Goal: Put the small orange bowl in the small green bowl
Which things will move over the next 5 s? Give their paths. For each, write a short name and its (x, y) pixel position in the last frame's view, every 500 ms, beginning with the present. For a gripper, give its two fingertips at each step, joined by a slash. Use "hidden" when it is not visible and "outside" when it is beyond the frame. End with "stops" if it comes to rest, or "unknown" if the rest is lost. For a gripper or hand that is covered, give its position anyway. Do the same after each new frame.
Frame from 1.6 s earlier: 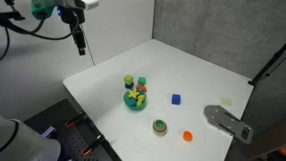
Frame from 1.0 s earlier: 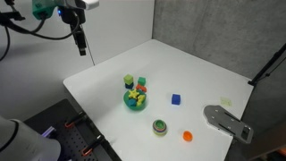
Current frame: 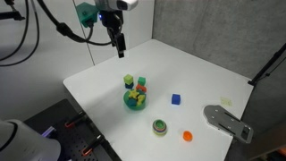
gripper: (121, 58)/(115, 48) (149, 75)/(142, 63) (167, 89)/(160, 77) (175, 96)/(167, 83) (178, 96)/(169, 83) (189, 107)/(182, 93) (193, 122)/(187, 106) (194, 133)/(188, 118) (193, 140)/(188, 125) (191, 143)/(186, 129) (191, 140)/(187, 132)

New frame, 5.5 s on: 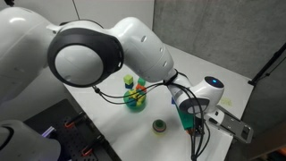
small orange bowl: (190, 131) (179, 125) (167, 122) (161, 122) stops
gripper: (192, 135)/(189, 126) (181, 130)/(179, 121) (169, 127)/(166, 119) (163, 126)/(161, 118) (163, 128)/(160, 120) (161, 128)/(159, 120) (163, 130)/(158, 117) (164, 123)/(158, 110) (163, 120)/(157, 107) stops

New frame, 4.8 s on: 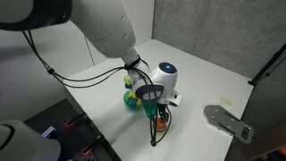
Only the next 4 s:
gripper: (161, 121)/(155, 108) (162, 121)/(156, 108) (161, 122)/(155, 109) (160, 123)/(154, 110) (159, 122)/(153, 109) (160, 111)/(153, 99) (156, 101)/(149, 90) (145, 88)/(137, 78) (133, 70)/(121, 60)

